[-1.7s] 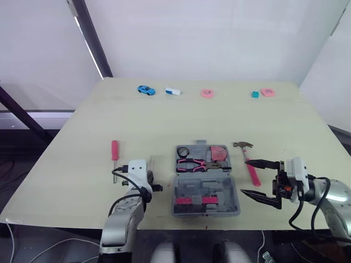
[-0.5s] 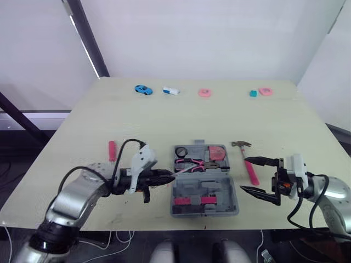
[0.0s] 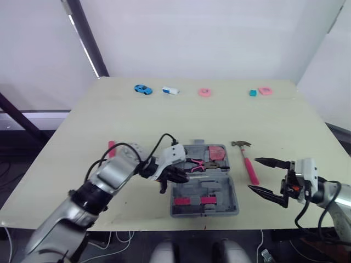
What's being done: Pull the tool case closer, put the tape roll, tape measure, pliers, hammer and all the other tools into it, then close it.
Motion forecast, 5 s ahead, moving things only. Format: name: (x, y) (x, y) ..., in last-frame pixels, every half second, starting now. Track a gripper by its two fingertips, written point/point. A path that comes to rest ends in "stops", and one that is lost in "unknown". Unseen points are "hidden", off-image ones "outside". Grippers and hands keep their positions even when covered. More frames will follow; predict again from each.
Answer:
clear tester screwdriver: (190, 178) (194, 179) (197, 180) stops
left gripper: (187, 176)/(189, 180) (192, 177)/(193, 182) (196, 178)/(197, 182) (198, 178)/(199, 182) (199, 177)/(200, 182) (200, 176)/(201, 182) (199, 168)/(201, 177) (195, 150)/(199, 159) (200, 157)/(201, 161) (200, 173)/(201, 176) (201, 175)/(202, 178)

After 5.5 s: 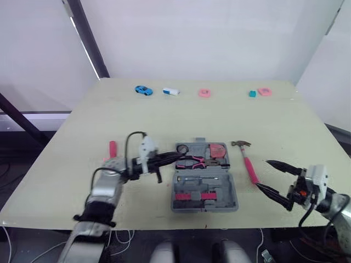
pink-handled hammer: (248, 161) (248, 161) (248, 161) (248, 161) (248, 161) (248, 161) (256, 171) (265, 184) (268, 190) stops
left gripper: (181, 152)/(184, 155) (131, 171)/(143, 175) (80, 190)/(101, 194) (111, 167)/(129, 177) (154, 147)/(165, 167) (170, 143)/(178, 166) (175, 148)/(181, 175) (178, 155)/(182, 186) (182, 160)/(183, 192) (180, 162)/(182, 195) (178, 161)/(181, 194)
right gripper: (266, 161)/(255, 183) (300, 183)/(284, 199) (334, 205)/(312, 214) (303, 171)/(283, 182) (269, 146)/(250, 152) (255, 148)/(237, 151) (258, 159)/(245, 160) (264, 170)/(256, 171) (266, 175)/(259, 177) (278, 170)/(260, 176) (265, 167)/(266, 191)

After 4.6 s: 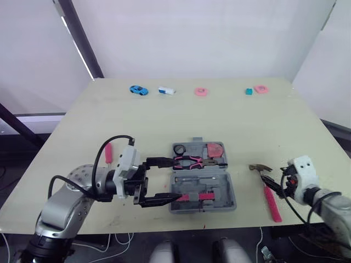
pink-handled hammer: (267, 191) (267, 191) (267, 190) (265, 188) (261, 190) (270, 185) (264, 167) (258, 169) (257, 169) (258, 169) (261, 172)
left gripper: (180, 162)/(182, 195) (178, 161)/(180, 194) (179, 165)/(181, 199) (181, 171)/(183, 207) (180, 171)/(183, 207) (183, 169)/(185, 205) (185, 166)/(186, 202) (184, 164)/(185, 198) (183, 163)/(185, 196) stops
right gripper: (281, 168)/(261, 175) (262, 167)/(268, 195) (258, 170)/(277, 186) (257, 173)/(266, 176) (258, 176)/(263, 177) (278, 185)/(278, 188) (268, 176)/(264, 179) (261, 168)/(251, 169) (266, 170)/(251, 173) (261, 172)/(255, 173) (265, 173)/(260, 176)

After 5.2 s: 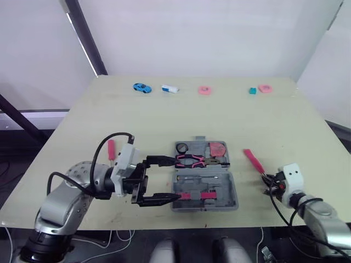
pink-handled hammer: (262, 173) (240, 176) (221, 181) (207, 184) (203, 185) stops
left gripper: (180, 161)/(182, 196) (164, 162)/(164, 193) (152, 165)/(152, 194) (146, 167)/(146, 196) (146, 167)/(145, 196) (148, 168)/(147, 197) (149, 169)/(149, 198) (150, 168)/(149, 197) (149, 164)/(151, 191) (131, 163)/(141, 182) (88, 174)/(107, 179)
right gripper: (267, 174)/(262, 177) (246, 175)/(244, 180) (228, 178)/(227, 183) (214, 181)/(214, 185) (210, 183)/(209, 187) (206, 180)/(205, 186) (201, 176)/(201, 183) (201, 180)/(201, 184) (202, 174)/(202, 178) (235, 168)/(229, 175) (309, 182)/(290, 191)

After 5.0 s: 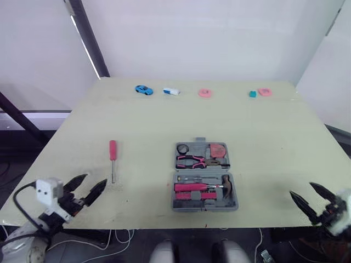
pink-handled screwdriver: (114, 159) (114, 159) (114, 159) (112, 159) (116, 165) (135, 180) (143, 183) (142, 179) stops
left gripper: (88, 174)/(107, 179) (77, 176)/(100, 178) (89, 155)/(112, 154) (103, 154)/(117, 153) (113, 163)/(120, 163) (132, 178)/(138, 178) (141, 181)/(147, 181) (139, 176)/(145, 176) (136, 174)/(147, 173) (131, 173)/(151, 173) (128, 174)/(152, 173)
right gripper: (309, 182)/(290, 191) (319, 190)/(298, 198) (266, 163)/(257, 186) (247, 159)/(243, 188) (240, 159)/(236, 190) (238, 160)/(233, 191) (238, 166)/(234, 198) (239, 169)/(236, 201) (239, 168)/(236, 200) (239, 167)/(236, 198) (239, 166)/(235, 197)

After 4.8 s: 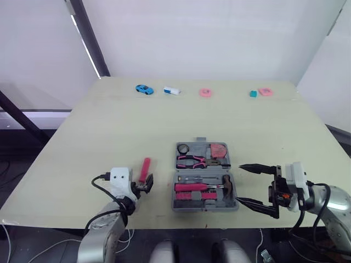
pink-handled screwdriver: (142, 180) (143, 180) (144, 180) (145, 180) (145, 180) (145, 180) (146, 178) (151, 149) (162, 130) (150, 147) (133, 173)
left gripper: (130, 173)/(152, 174) (125, 174)/(150, 171) (119, 175)/(148, 168) (114, 176)/(146, 165) (125, 174)/(147, 168) (137, 172)/(149, 170) (145, 168)/(151, 169) (149, 147)/(154, 144) (161, 128)/(165, 131) (152, 144)/(153, 149) (138, 169)/(136, 174)
right gripper: (239, 167)/(235, 198) (239, 165)/(236, 197) (239, 164)/(236, 196) (240, 163)/(237, 195) (240, 163)/(237, 195) (240, 164)/(237, 195) (240, 164)/(237, 195) (239, 163)/(235, 194) (238, 164)/(234, 195) (240, 160)/(236, 190) (243, 155)/(238, 183)

